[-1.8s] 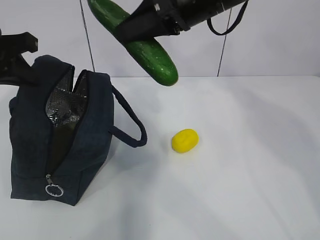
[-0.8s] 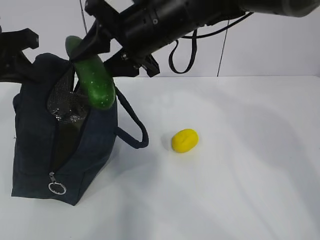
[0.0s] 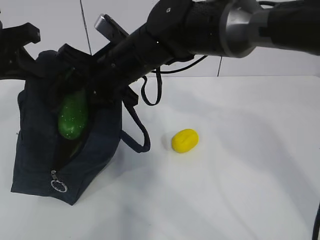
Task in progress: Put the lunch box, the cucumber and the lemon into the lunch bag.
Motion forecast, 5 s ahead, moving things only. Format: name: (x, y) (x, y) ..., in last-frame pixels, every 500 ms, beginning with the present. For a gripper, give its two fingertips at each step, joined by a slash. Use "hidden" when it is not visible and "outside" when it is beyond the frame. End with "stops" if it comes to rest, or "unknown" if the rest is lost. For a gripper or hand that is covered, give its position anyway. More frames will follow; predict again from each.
robot's right gripper: (63, 92)/(81, 102) (59, 97)/(86, 111) (55, 100)/(86, 116) (103, 83)/(131, 93) (168, 96)/(192, 89) (185, 121)/(209, 112) (190, 133)/(214, 125) (188, 110)/(216, 117) (181, 123)/(207, 134) (174, 130)/(197, 141) (172, 135)/(195, 146)

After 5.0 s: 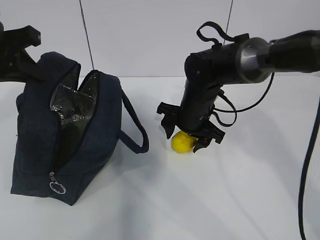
yellow lemon: (185, 140) (182, 140) (184, 129) (186, 117) (182, 102) (158, 80) (121, 80) (95, 78) (83, 76) (75, 89) (68, 144)
robot's right gripper: (172, 136)/(195, 147) (174, 138)/(192, 147) (176, 140)/(192, 148) (178, 125)/(197, 131) (177, 106)/(196, 111) (147, 81)/(167, 87) (108, 72)/(132, 78) (76, 85)/(103, 91) (67, 70)/(93, 78) (58, 87)/(84, 96) (54, 100)/(90, 108)

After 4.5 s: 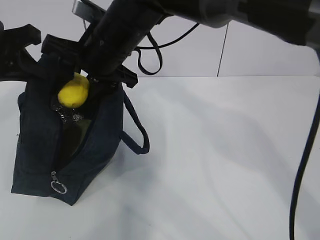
yellow lemon: (74, 91) (68, 146) (68, 149) (68, 149) (68, 149) (68, 149) (68, 149) (69, 149) (70, 148) (81, 145) (114, 142)
navy lunch bag: (66, 129) (66, 129) (66, 129) (66, 129) (66, 129) (66, 129) (67, 129) (68, 129) (69, 128) (79, 125) (113, 120)
robot's left gripper: (45, 76)/(45, 76) (46, 75)/(46, 75) (46, 75)/(46, 75) (46, 75)/(46, 75) (46, 74)/(46, 74) (46, 74)/(46, 74) (46, 74)/(46, 74) (47, 73)/(47, 73) (47, 73)/(47, 73) (52, 70)/(52, 70) (90, 70)/(90, 70)
robot's right gripper: (58, 88)/(85, 97) (55, 100)/(90, 108) (75, 55)/(107, 58) (109, 97)/(137, 92) (132, 128)/(157, 119) (122, 116)/(146, 114) (131, 80)/(150, 86) (120, 100)/(134, 105) (118, 105)/(124, 108) (117, 99)/(117, 99) (144, 89)/(144, 89)

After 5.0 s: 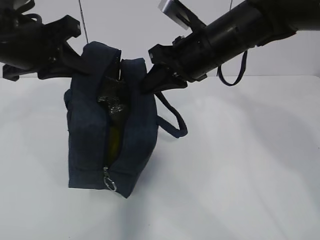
yellow lemon: (114, 142) hidden hidden (160, 135) (169, 136) (175, 131) (176, 130) (176, 130) (174, 130) (170, 130) (165, 130)
navy lunch bag: (111, 119) (131, 120) (149, 122) (159, 127) (164, 125) (167, 125) (167, 125) (167, 125) (166, 124) (162, 124) (157, 124)
robot's left gripper: (87, 69)/(87, 69) (123, 77)/(123, 77) (125, 81)/(126, 80) (116, 89)/(133, 80) (82, 67)/(102, 60) (43, 92)/(64, 91) outside/(2, 115) outside outside outside/(4, 157) (12, 123)/(26, 112)
robot's right gripper: (140, 90)/(141, 90) (169, 84)/(169, 84) (169, 79)/(173, 79) (160, 75)/(179, 77) (184, 87)/(204, 87) (223, 96)/(248, 93) (286, 161)/(311, 148) (314, 204)/outside (309, 173)/outside (293, 179)/(317, 168) (257, 180)/(278, 168)

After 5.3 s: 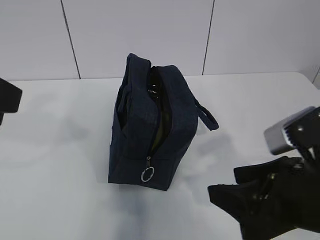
robot's left gripper: outside/(11, 102) (3, 115)/(16, 104) (7, 107)/(18, 96) (14, 105)/(25, 95) (15, 104)/(26, 95) (18, 106)/(29, 97) (19, 104)/(29, 96) (19, 103)/(30, 94) (20, 101)/(30, 93) stops
robot's right gripper: (214, 199)/(236, 181) (168, 211)/(191, 190) (145, 192)/(169, 173) (131, 189)/(156, 172) (132, 188)/(157, 172) (137, 192)/(159, 174) (133, 185)/(156, 168) (134, 185)/(158, 174) (130, 183)/(156, 176) (126, 182)/(151, 178) (140, 181)/(141, 181)

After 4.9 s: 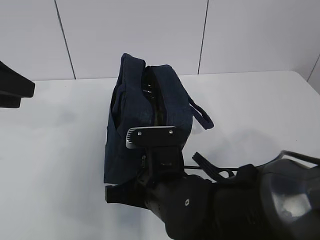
navy lunch bag: (146, 123) (146, 123) (146, 123) (149, 122) (142, 122) (134, 123) (129, 123) (126, 122) (124, 122) (122, 125) (122, 125)
robot's left gripper: (20, 101)/(31, 92) (21, 100)/(31, 92) (21, 100)/(31, 92) (21, 100)/(31, 92) (21, 100)/(31, 92) (21, 100)/(31, 92) (21, 100)/(31, 91) (21, 100)/(31, 91) (23, 96)/(33, 87) stops
robot's right gripper: (140, 181)/(141, 181) (140, 181)/(141, 181) (148, 171)/(148, 171) (149, 157)/(150, 157) (135, 123)/(136, 123) (114, 102)/(114, 102) (109, 95)/(110, 95) (109, 87)/(109, 87) (97, 88)/(97, 88) (89, 96)/(89, 96) (102, 90)/(102, 89)

